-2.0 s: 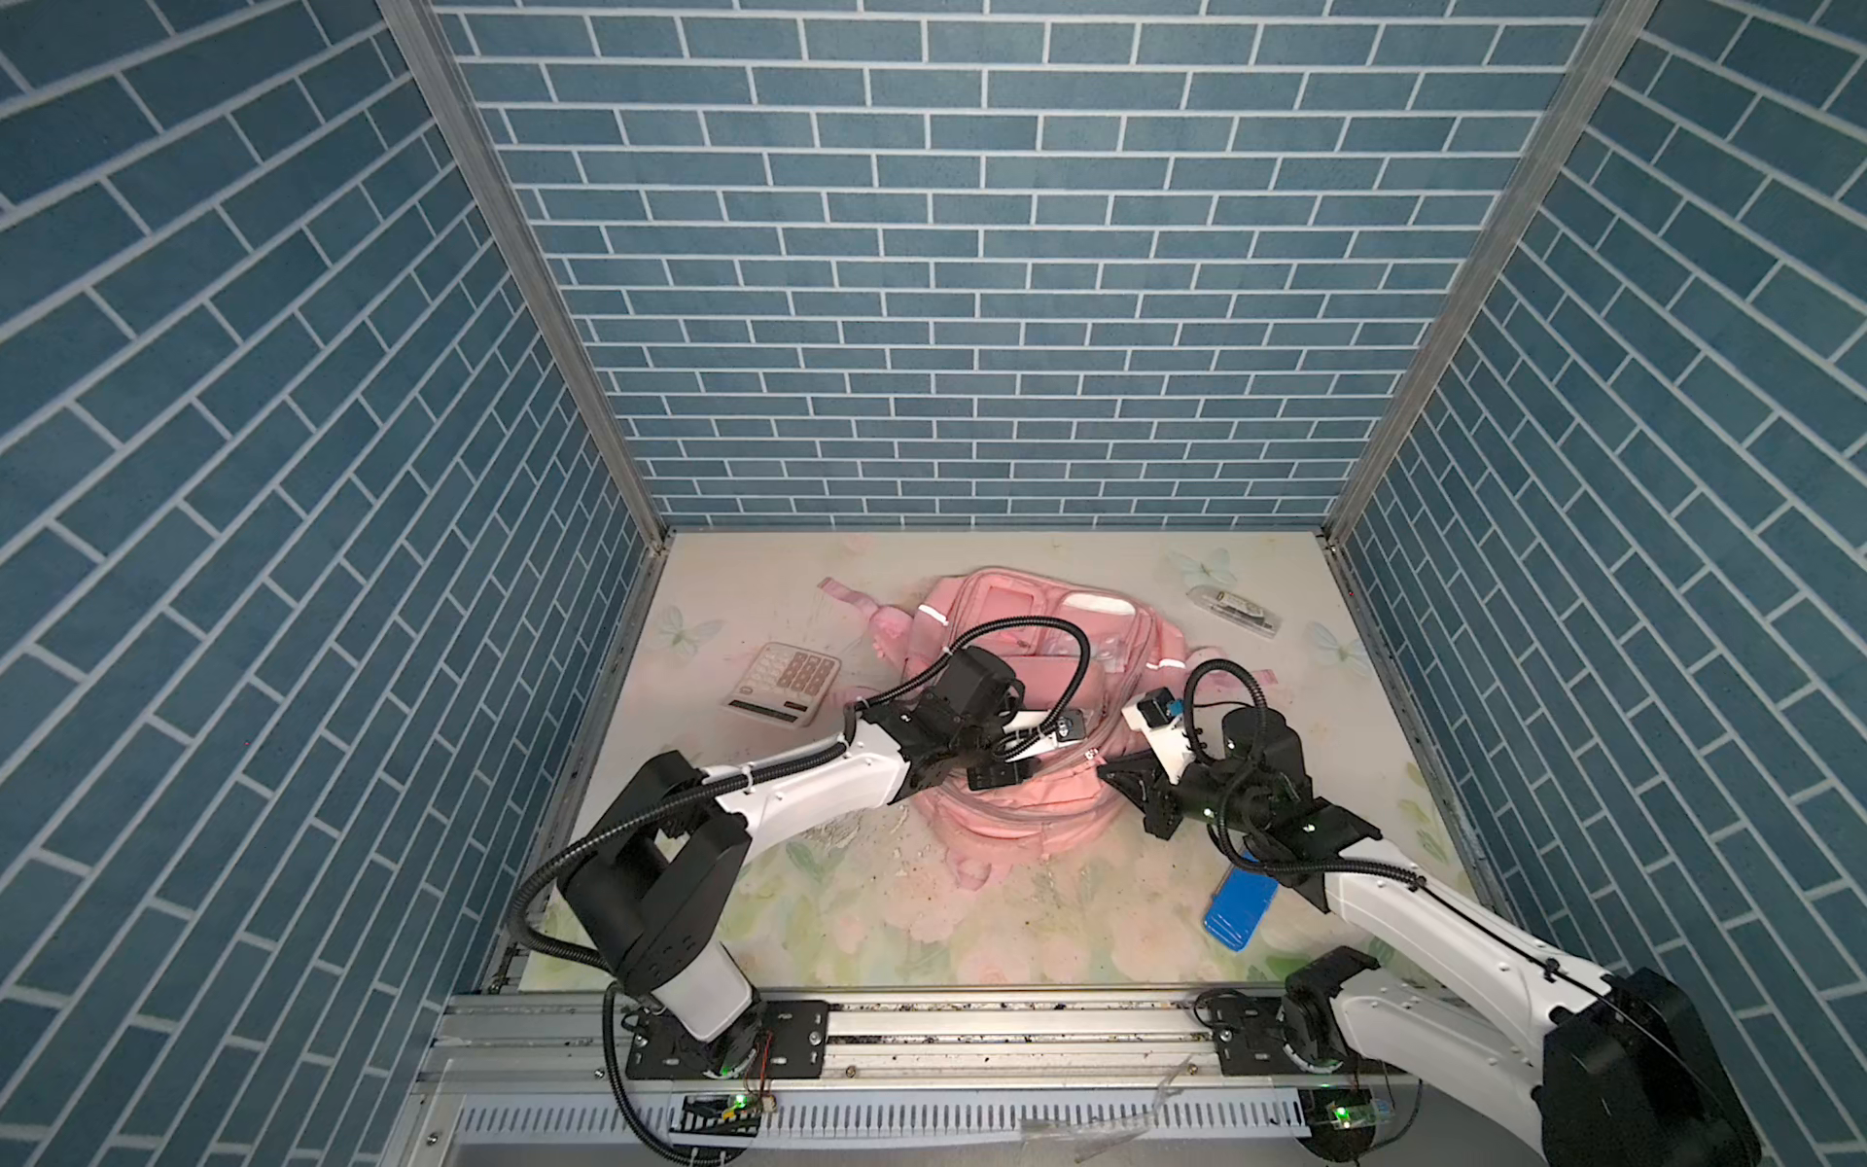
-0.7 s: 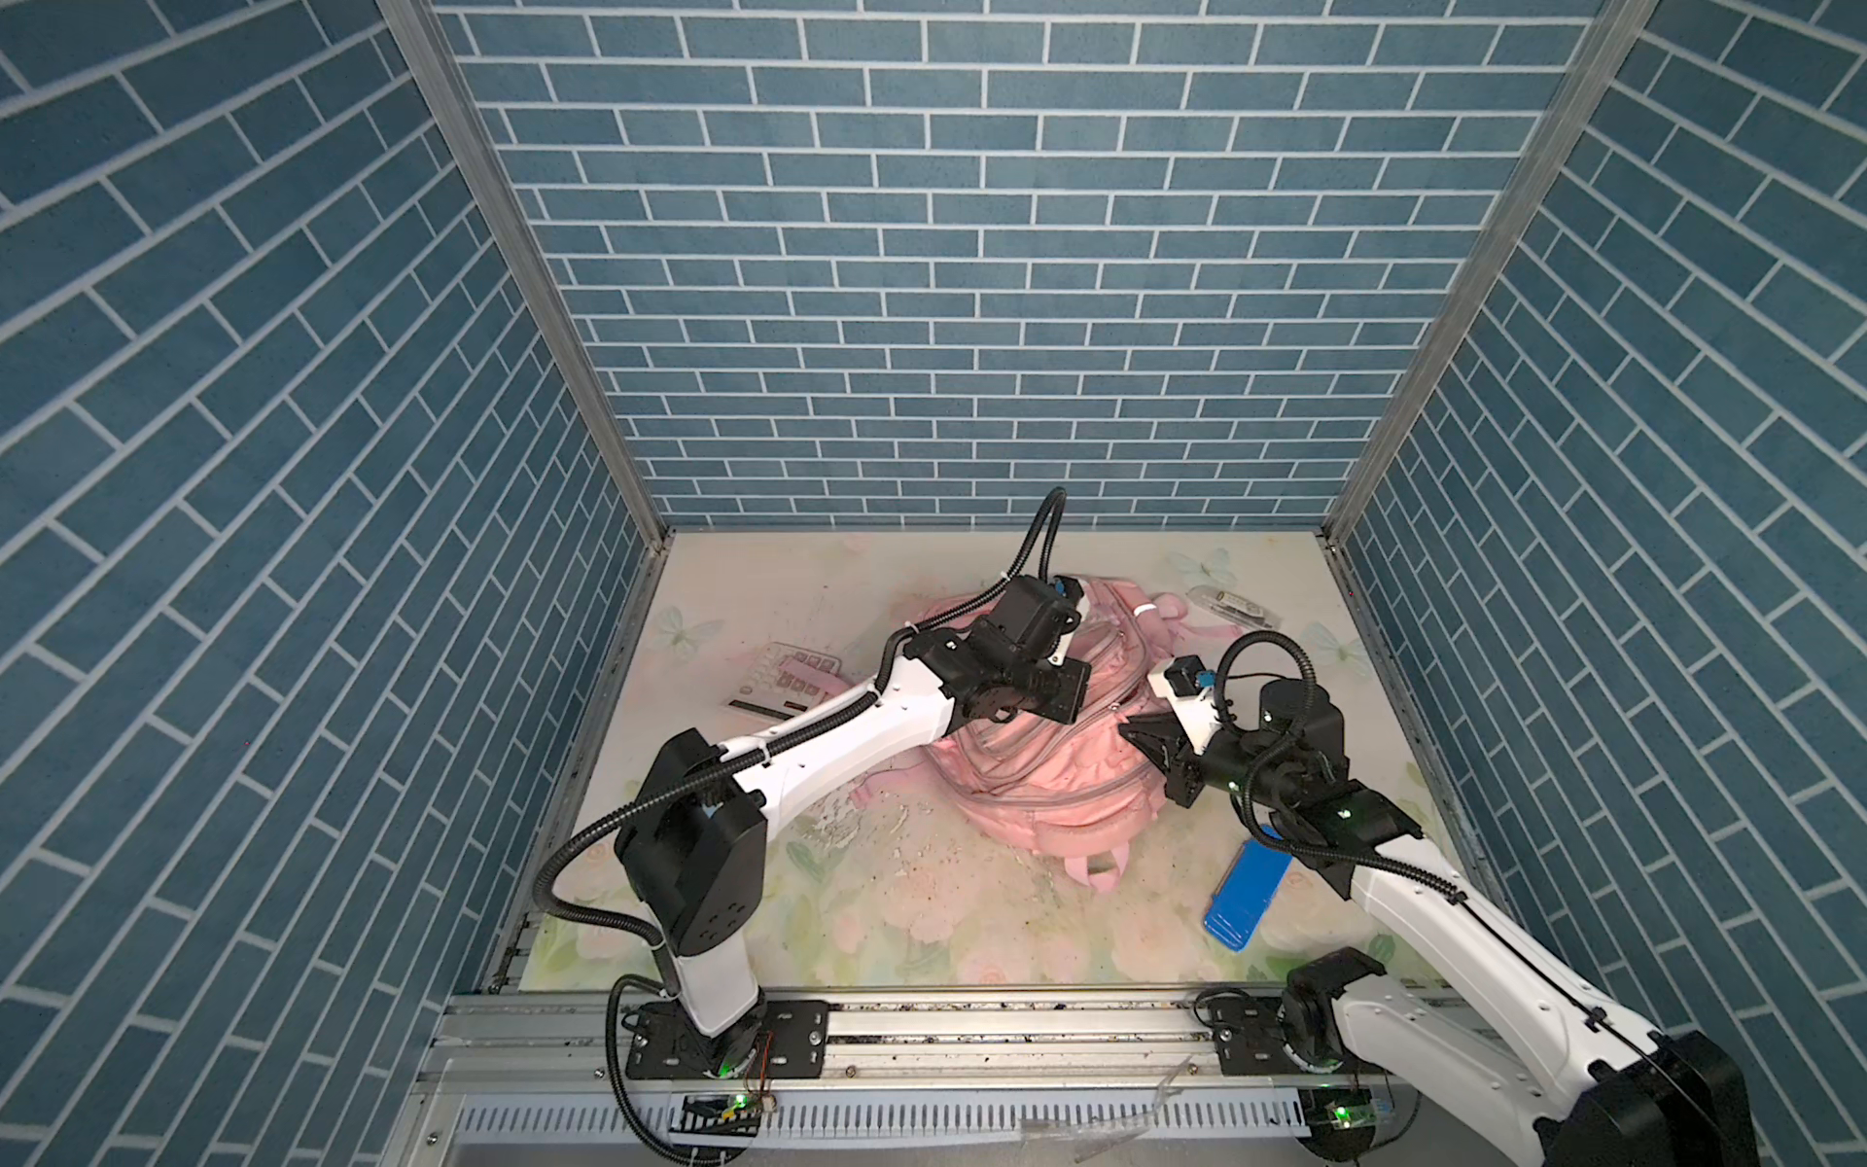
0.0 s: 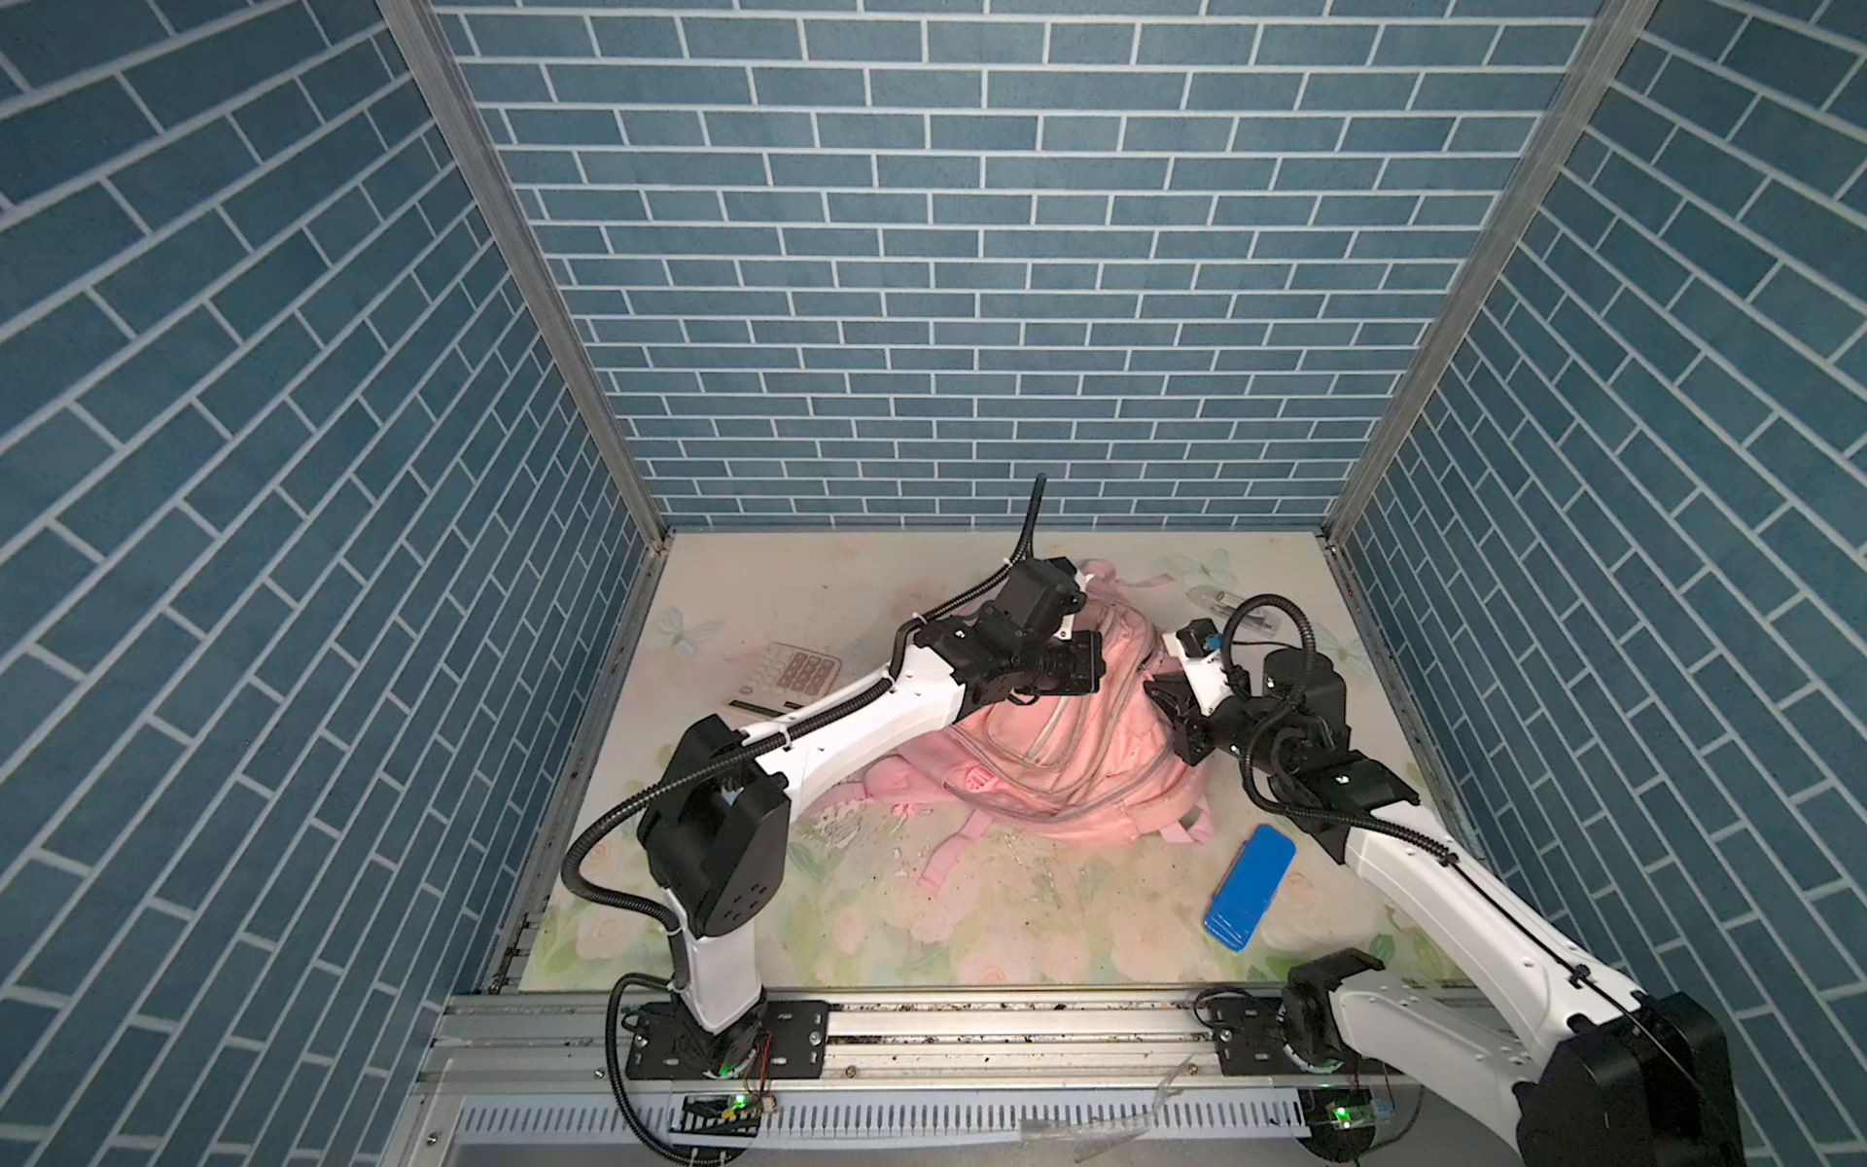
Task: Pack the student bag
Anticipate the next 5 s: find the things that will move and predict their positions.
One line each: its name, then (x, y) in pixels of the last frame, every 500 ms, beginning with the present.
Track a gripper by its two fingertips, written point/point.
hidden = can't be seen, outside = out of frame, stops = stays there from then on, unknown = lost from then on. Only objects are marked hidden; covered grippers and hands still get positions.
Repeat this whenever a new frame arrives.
pink backpack: (1050, 715) (1050, 706) (1054, 691) (1056, 682) (1056, 676) (1054, 668) (1068, 660) (1081, 656) (1106, 645) stops
robot's left gripper: (1103, 667)/(1107, 667) (1104, 643)/(1107, 643) (1093, 614)/(1096, 613) (1096, 601)/(1099, 599) (1094, 585)/(1096, 583) (1091, 577)/(1094, 575) (1092, 557)/(1094, 555) (1092, 555)/(1094, 552) (1118, 527)/(1120, 524) (1119, 531)/(1121, 529) (1104, 519)/(1107, 518)
robot's right gripper: (1144, 686)/(1147, 684) (1119, 718)/(1121, 716) (1105, 746)/(1107, 744) (1085, 757)/(1087, 754) (1073, 746)/(1076, 744) (1048, 740)/(1050, 738) (1092, 718)/(1095, 715) (1086, 727)/(1089, 725) (1069, 717)/(1071, 715) (1022, 712)/(1024, 710) (1021, 705)/(1047, 681)

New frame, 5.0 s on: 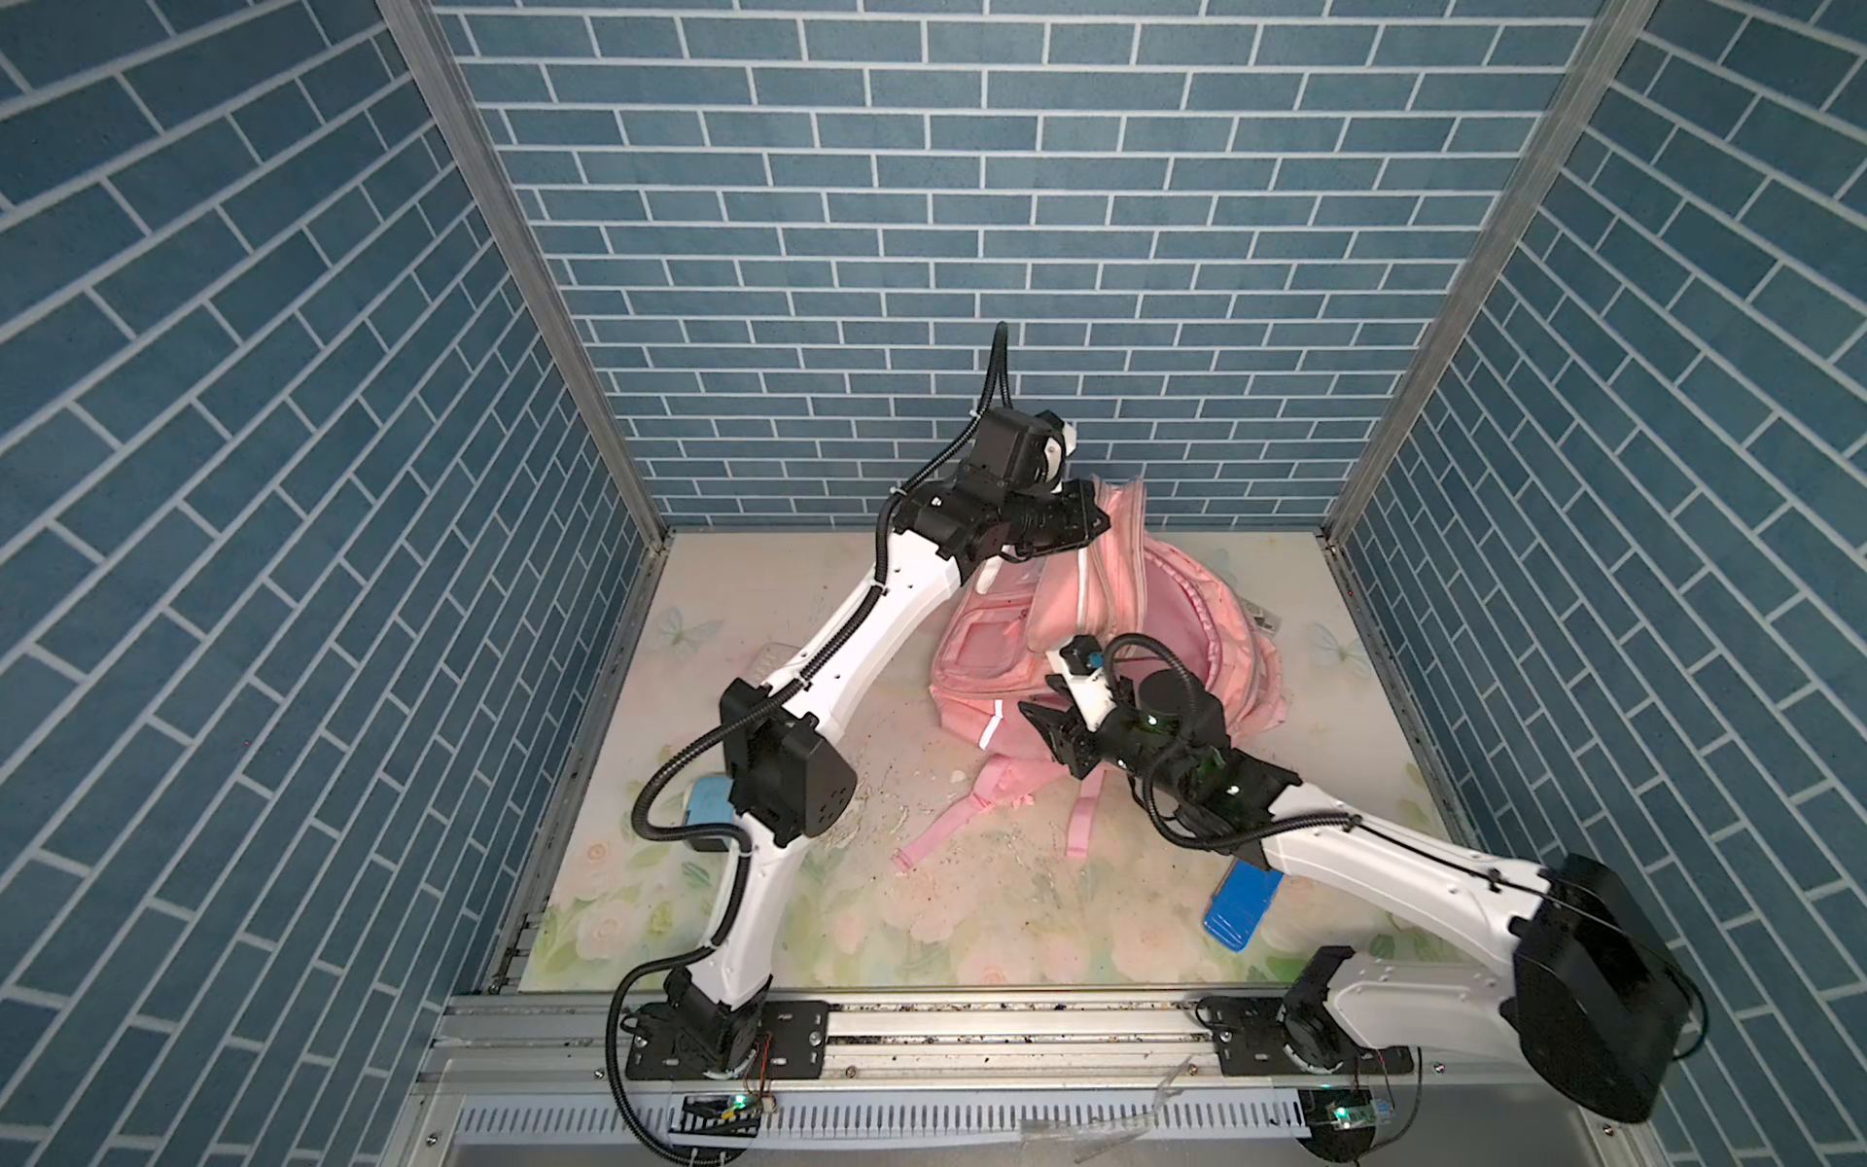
pink backpack: (1106, 636) (1027, 668) (1030, 706) (1019, 709) stops
pale pink calculator: (785, 683) (785, 683) (785, 683) hidden hidden (785, 683) (785, 683) (785, 683) (785, 683) (786, 680) (789, 641)
robot's left gripper: (1104, 519)/(1107, 518) (1061, 581)/(1063, 582) (1067, 638)/(1069, 640) (1053, 658)/(1071, 670) (867, 637)/(903, 623) (750, 714)/(770, 682) (733, 741)/(750, 708) (740, 742)/(754, 713) (739, 727)/(750, 702) (745, 712)/(747, 706) (736, 666)/(737, 661)
robot's right gripper: (1021, 705)/(1047, 681) (1092, 706)/(1130, 686) (1153, 690)/(1197, 679) (1208, 651)/(1254, 651) (1164, 621)/(1199, 621) (1143, 640)/(1174, 640) (1135, 646)/(1166, 646) (1125, 645)/(1155, 645) (1119, 645)/(1149, 644) (1111, 648)/(1139, 647) (1080, 637)/(1104, 641)

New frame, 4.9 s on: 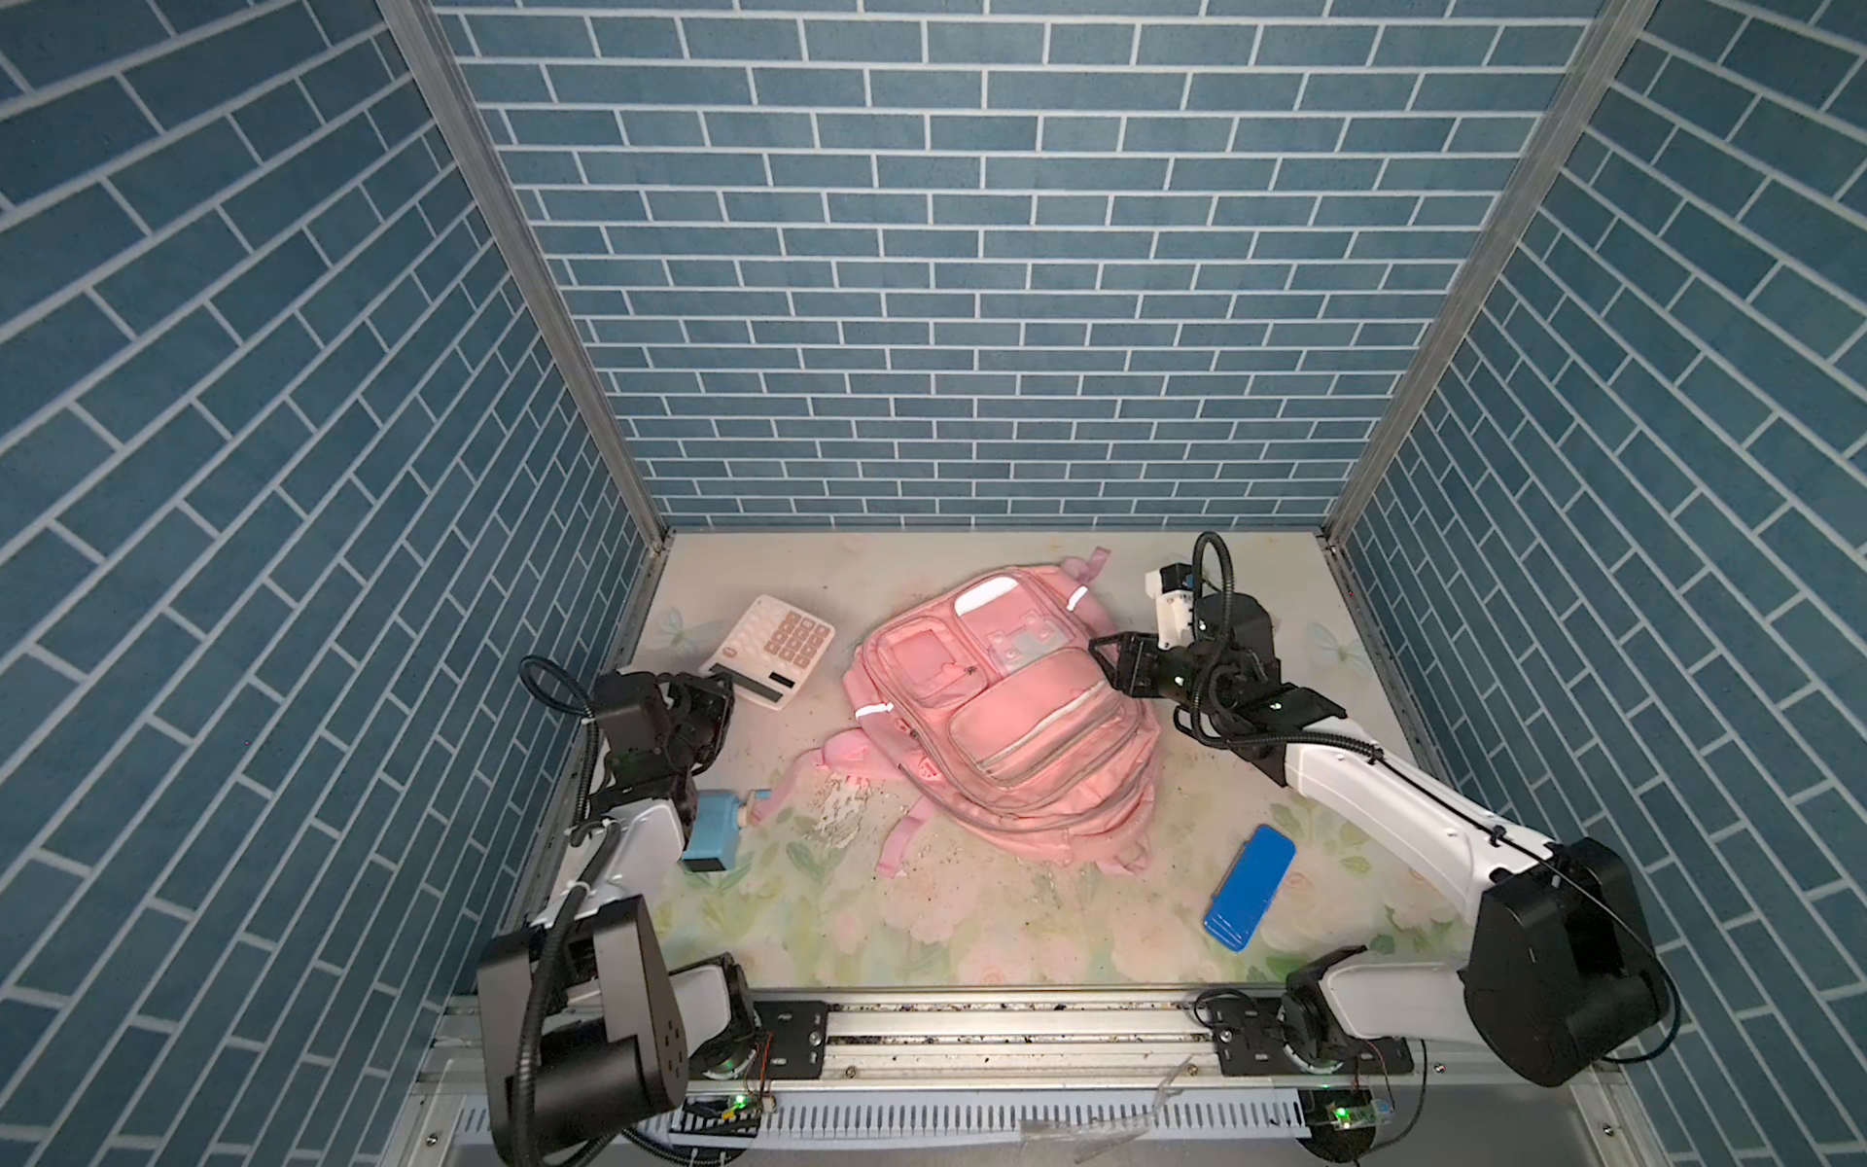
pale pink calculator: (770, 648) (864, 614) (949, 580) (1019, 592) (1059, 624) (1068, 640) (1072, 643) (1081, 649) (1126, 639) (1174, 648) (1211, 660)
robot's left gripper: (729, 681)/(730, 675) (840, 639)/(841, 634) (915, 623)/(915, 618) (964, 610)/(966, 605) (1005, 616)/(1008, 613) (1009, 633)/(1013, 629) (1019, 634)/(1023, 631) (1003, 635)/(1026, 623) (942, 629)/(982, 625) (1038, 736)/(1073, 761) (1039, 748)/(1072, 778)
robot's right gripper: (1089, 644)/(1115, 646) (1029, 626)/(1044, 634) (993, 624)/(1001, 637) (1115, 591)/(1133, 605) (1124, 621)/(1146, 633) (1107, 635)/(1124, 645) (1103, 639)/(1110, 645) (1105, 645)/(1107, 648) (1151, 640)/(1154, 643) (1235, 656)/(1238, 660) (1241, 673)/(1244, 678)

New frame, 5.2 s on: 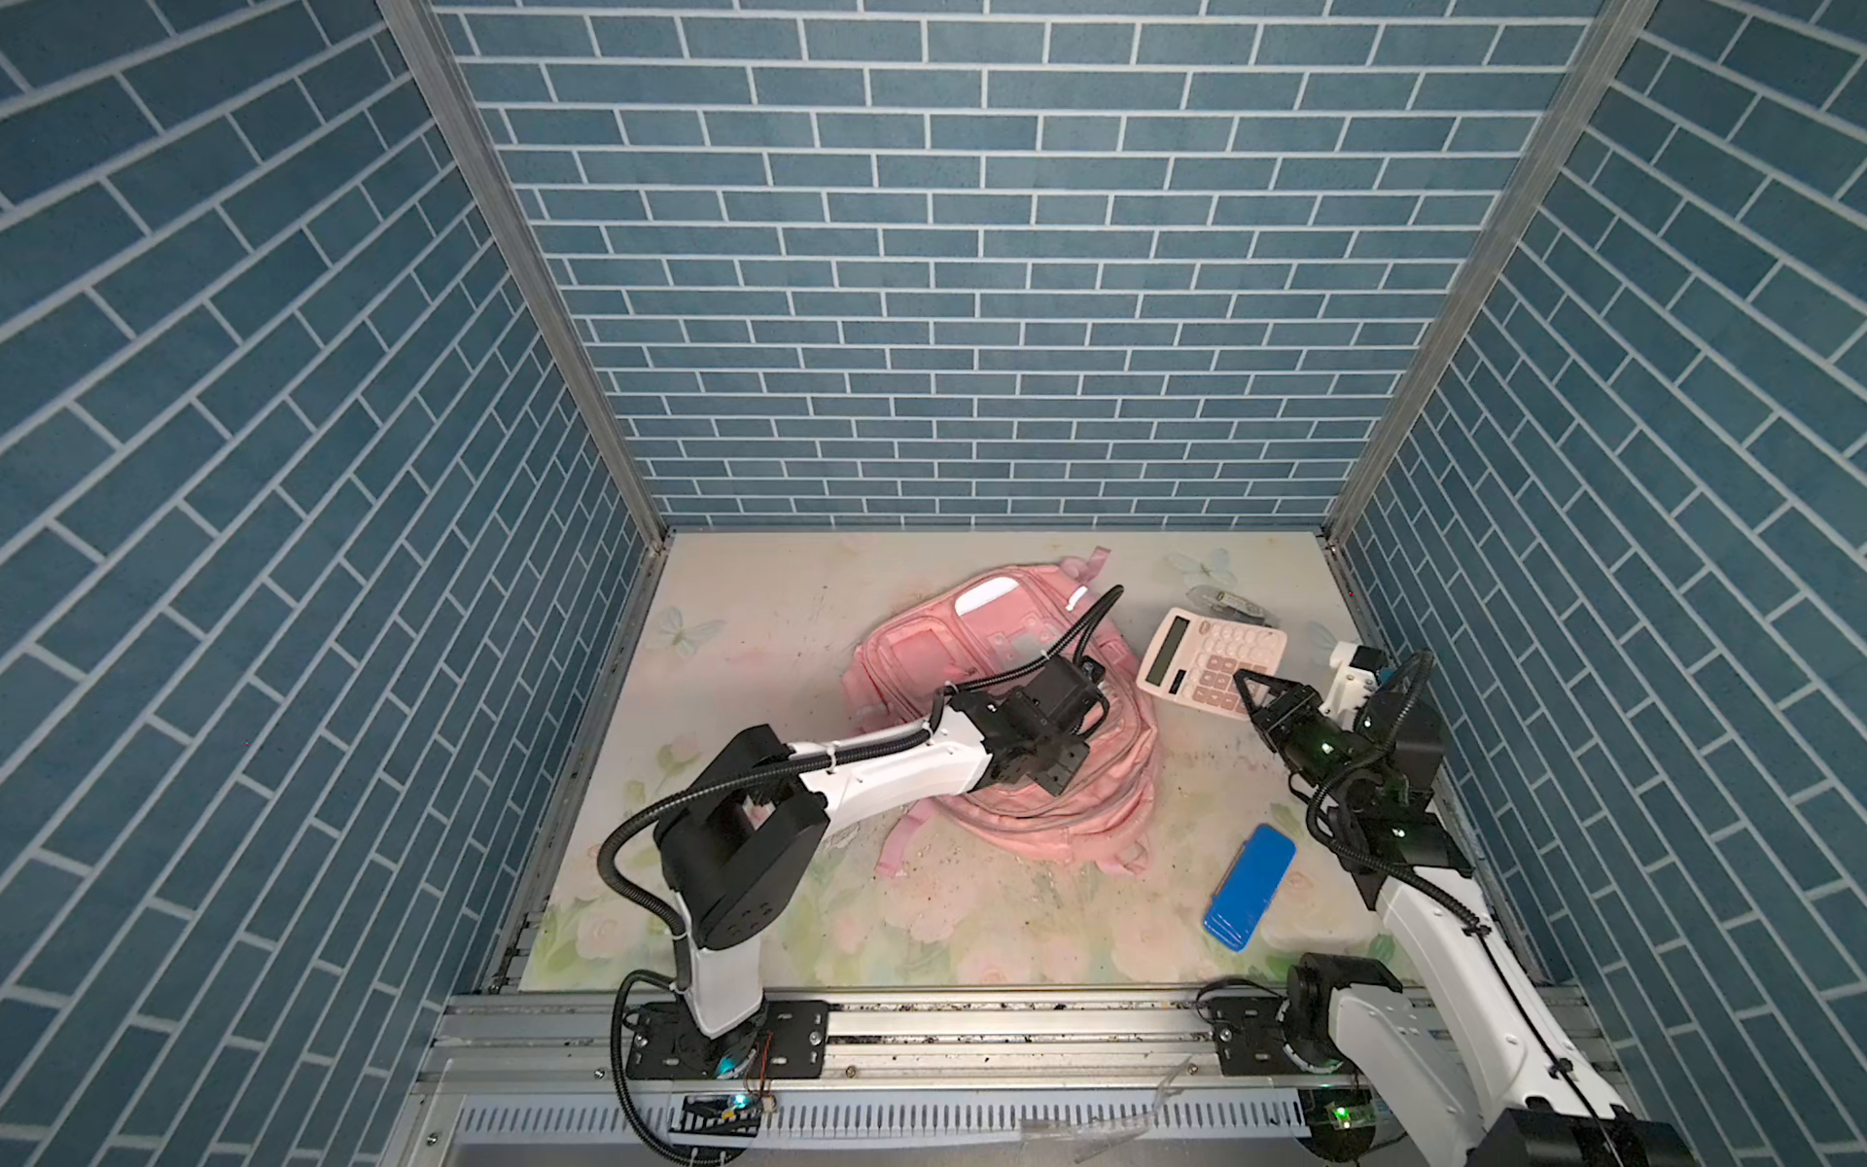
pink backpack: (1012, 709) (1017, 688) (1039, 684) stops
light blue pencil sharpener: (709, 829) hidden hidden hidden hidden hidden (709, 829) (709, 829) (709, 829) (743, 824) (790, 817)
robot's left gripper: (1043, 736)/(1071, 757) (1045, 660)/(1048, 661) (1070, 613)/(1074, 613) (1079, 611)/(1082, 611) (1079, 612)/(1082, 612) (1050, 633)/(1079, 630) (913, 625)/(975, 615) (717, 735)/(775, 698) (654, 829)/(709, 778) (700, 845)/(746, 792) (765, 830)/(816, 787)
robot's right gripper: (1240, 674)/(1242, 679) (1247, 690)/(1251, 695) (1172, 695)/(1176, 699) (1106, 635)/(1109, 639) (1105, 614)/(1123, 646) (1196, 648)/(1232, 677) (1241, 682)/(1291, 710) (1245, 666)/(1304, 686) (1235, 665)/(1294, 682) stops

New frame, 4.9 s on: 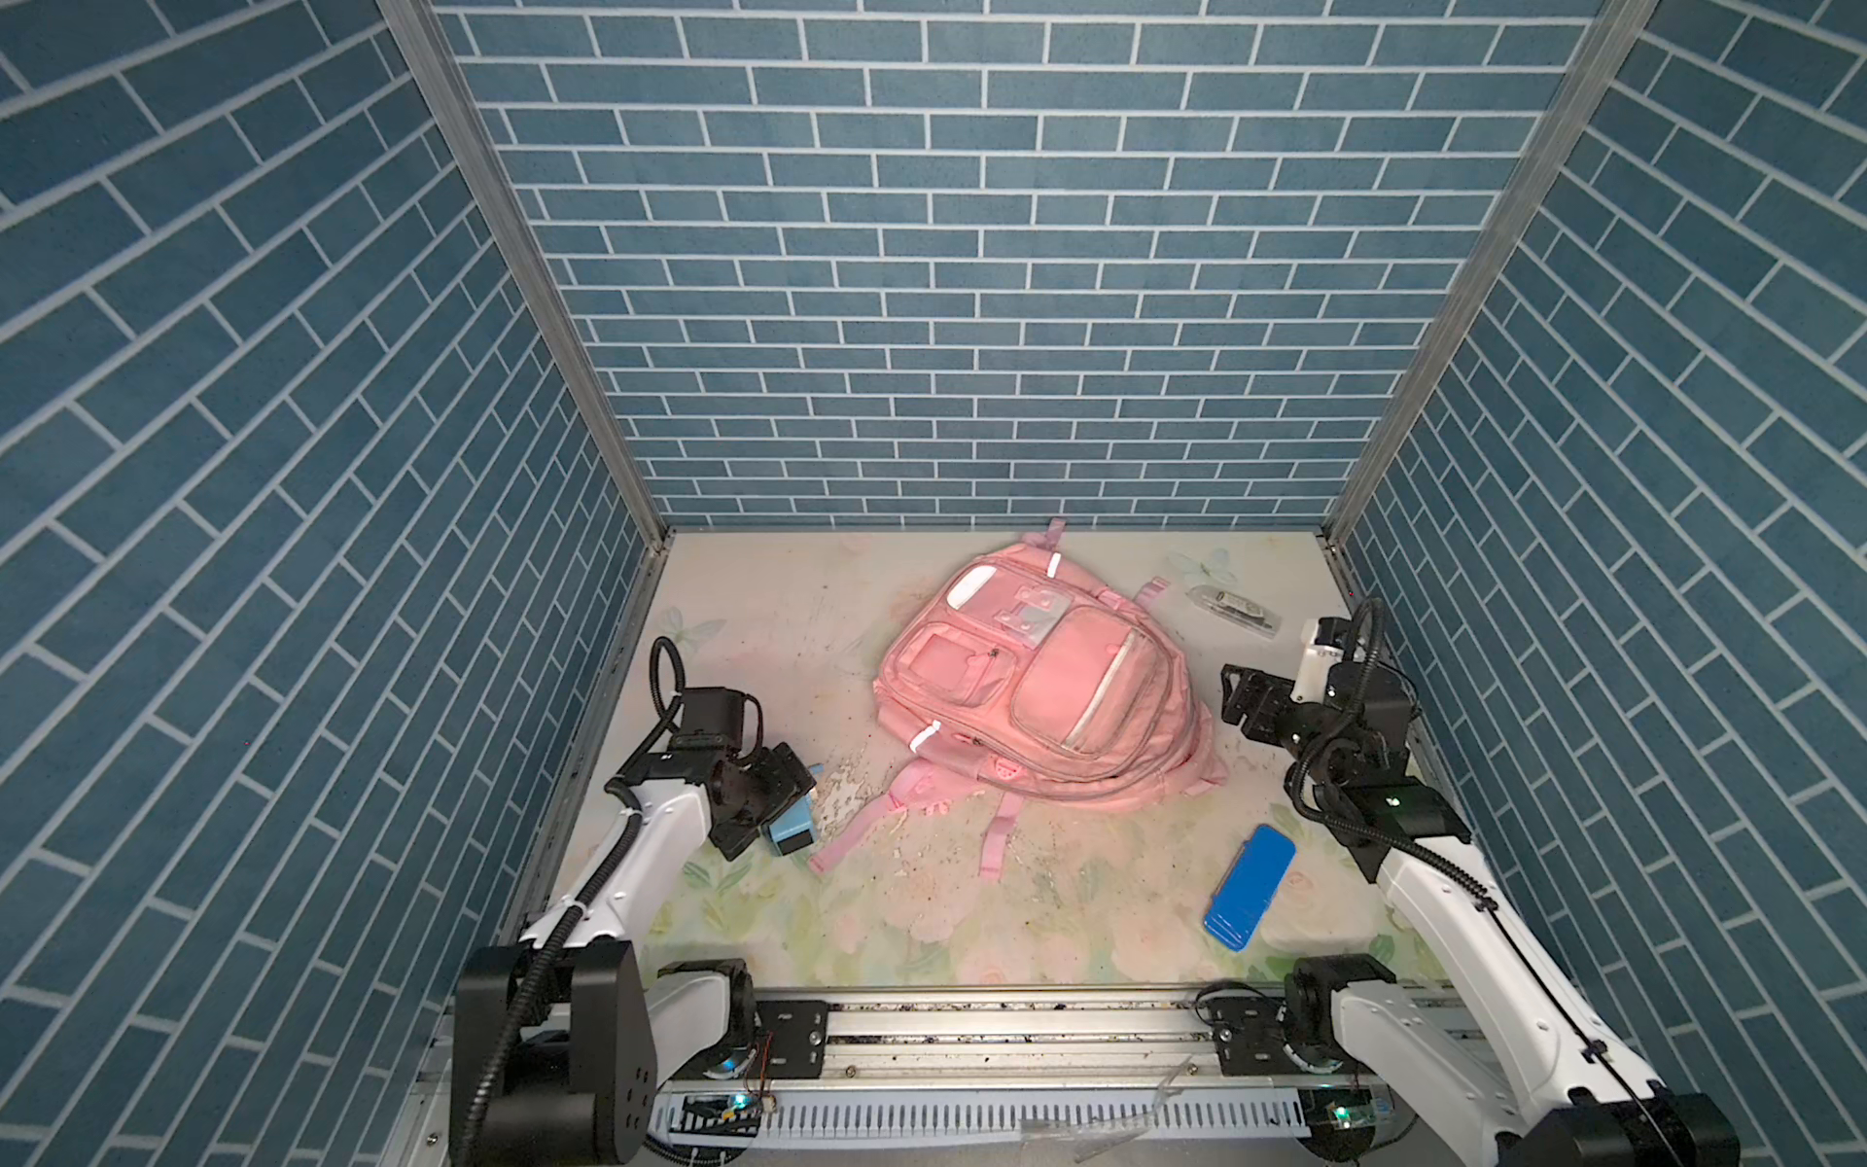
light blue pencil sharpener: (788, 817) (799, 820) hidden hidden hidden (899, 653) (992, 645) (1028, 652) (1049, 654) (1174, 642) (1235, 653)
robot's left gripper: (760, 828)/(809, 783) (763, 836)/(819, 799) (773, 845)/(827, 810) (773, 847)/(818, 820) (779, 817)/(824, 798) (863, 672)/(909, 679) (960, 655)/(996, 682) (995, 655)/(1027, 689) (988, 645)/(1036, 690) (1003, 675)/(1057, 715) (1072, 711)/(1118, 752)
robot's right gripper: (1226, 669)/(1286, 685) (1221, 670)/(1279, 685) (1220, 670)/(1276, 684) (1218, 671)/(1272, 684) (1217, 666)/(1269, 678) (1153, 609)/(1194, 615) (1040, 613)/(1070, 620) (1019, 640)/(1035, 648) (1042, 643)/(1059, 655) (1185, 621)/(1202, 641) (1250, 638)/(1272, 660)

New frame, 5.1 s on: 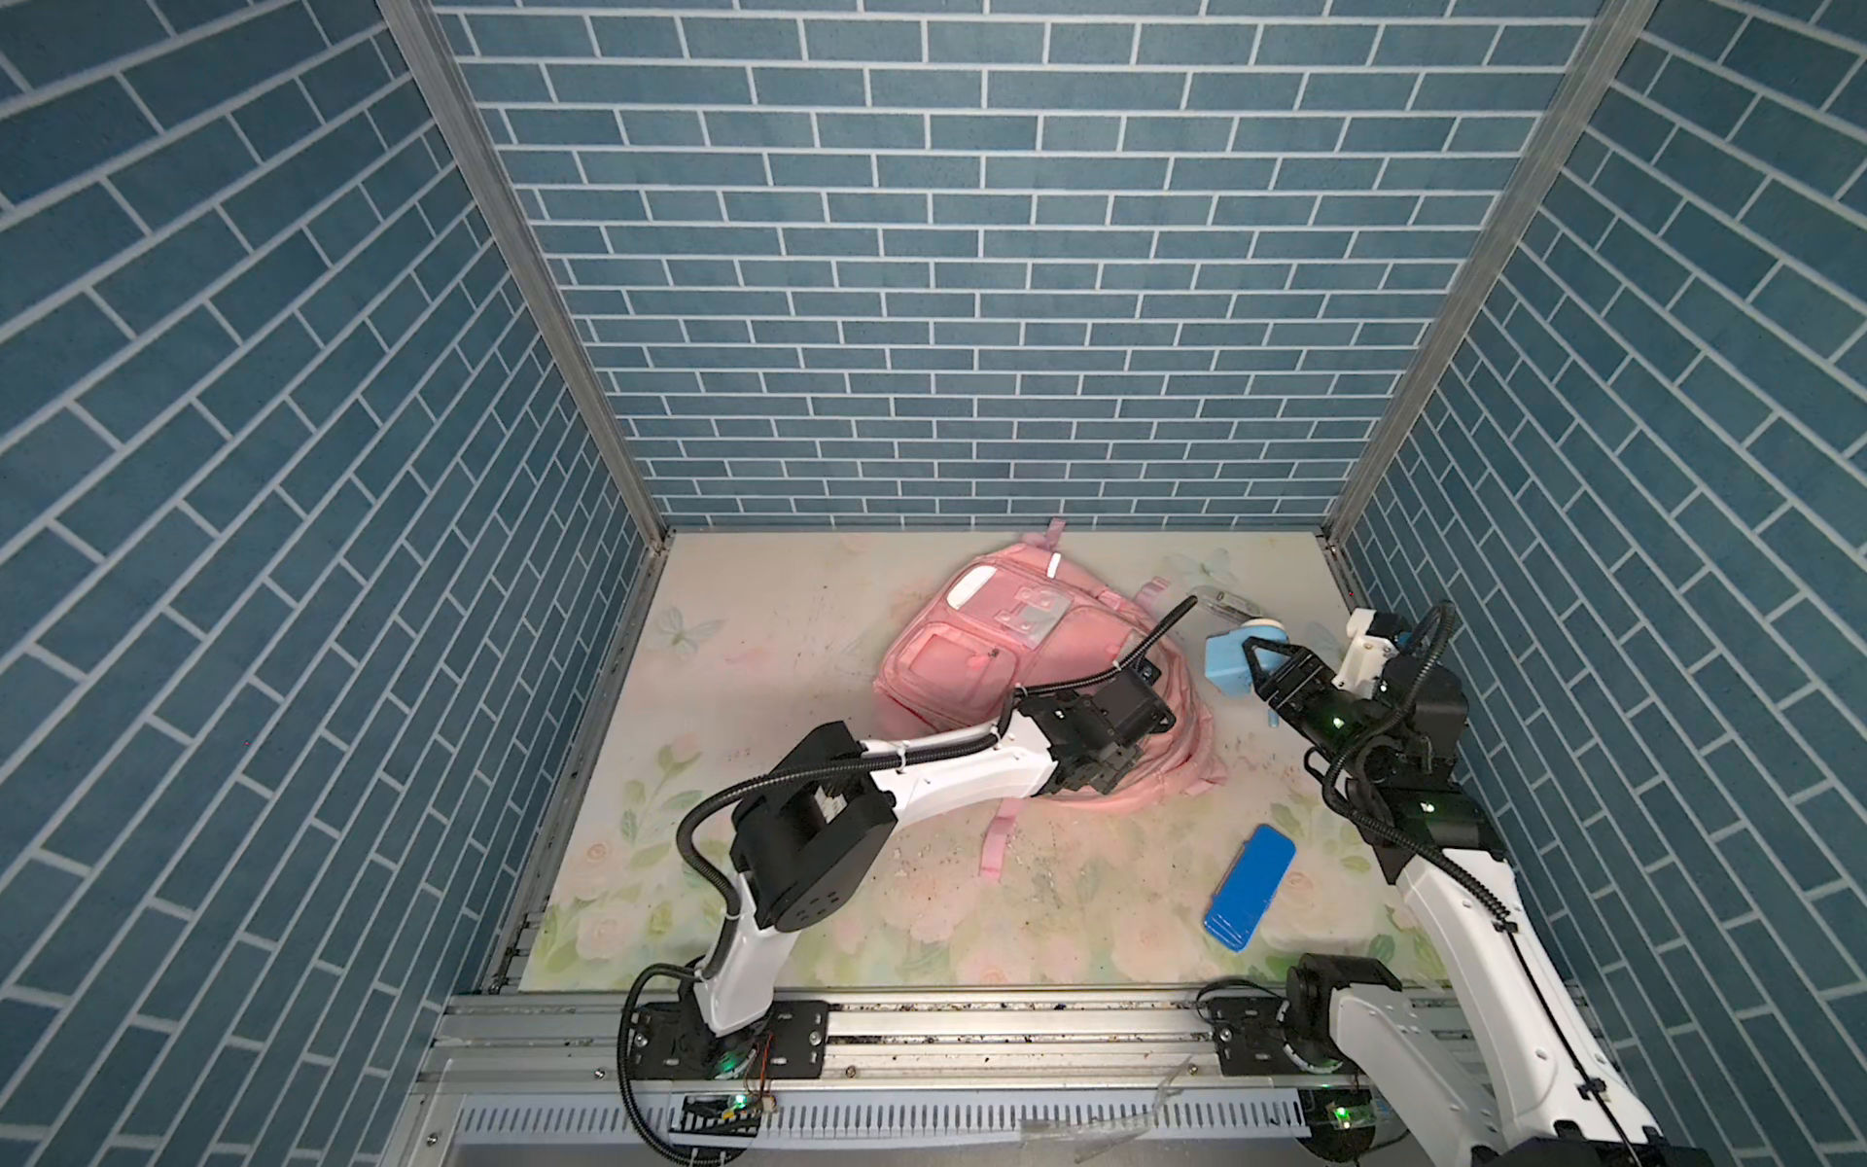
light blue pencil sharpener: (1243, 656) (1237, 675) (1195, 688) (1117, 691) hidden (1059, 697) hidden hidden hidden hidden hidden
robot's left gripper: (1069, 711)/(1112, 749) (1085, 715)/(1088, 717) (1054, 639)/(1058, 641) (1062, 648)/(1066, 649) (1057, 648)/(1062, 648) (1044, 644)/(1049, 645) (1057, 647)/(1099, 663) (932, 710)/(954, 756) (935, 706)/(944, 752) (946, 709)/(946, 711) (945, 758)/(946, 762)
robot's right gripper: (1250, 643)/(1274, 665) (1250, 659)/(1276, 681) (1192, 671)/(1215, 692) (1095, 671)/(1119, 689) (1027, 651)/(1056, 671) (1078, 635)/(1116, 659) (1168, 690)/(1206, 715) (1137, 755)/(1172, 776) (1133, 751)/(1167, 772) (1131, 748)/(1163, 766) (1122, 695)/(1152, 709)

